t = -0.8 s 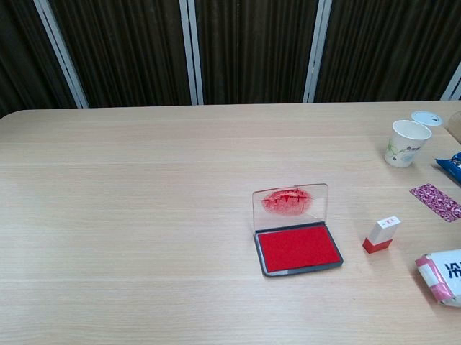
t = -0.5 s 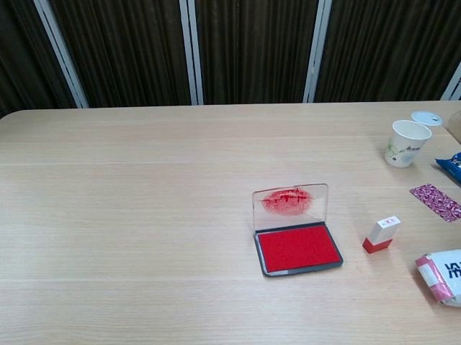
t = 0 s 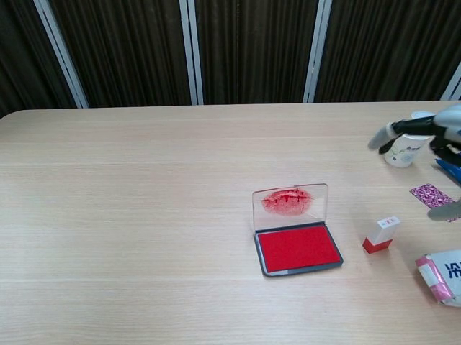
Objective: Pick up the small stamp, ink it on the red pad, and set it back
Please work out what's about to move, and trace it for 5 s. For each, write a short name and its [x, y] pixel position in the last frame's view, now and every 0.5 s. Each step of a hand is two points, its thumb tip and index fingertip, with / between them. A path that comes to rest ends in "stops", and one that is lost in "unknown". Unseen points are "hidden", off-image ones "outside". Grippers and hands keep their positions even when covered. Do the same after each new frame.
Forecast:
small white and red stamp: [381, 235] [381, 235] [381, 235] [381, 235] [379, 234] [346, 220] [323, 227] [313, 237] [314, 239] [324, 228] [350, 212]
robot hand: [429, 214]/[370, 147] [398, 241]/[355, 206] [397, 236]/[364, 216] [393, 236]/[370, 221] [386, 234]/[373, 223] [352, 219]/[340, 208] [328, 226]/[316, 216] [315, 236]/[304, 227] [316, 242]/[305, 231] [326, 231]/[316, 220] [352, 212]/[342, 201]

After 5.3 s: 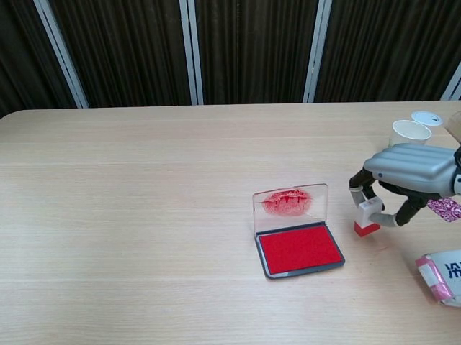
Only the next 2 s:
small white and red stamp: [369, 216] [376, 223] stops
robot hand: [371, 217]/[361, 206] [379, 224]/[369, 212] [384, 228]/[371, 215] [389, 217]/[365, 194] [393, 196]/[362, 163]

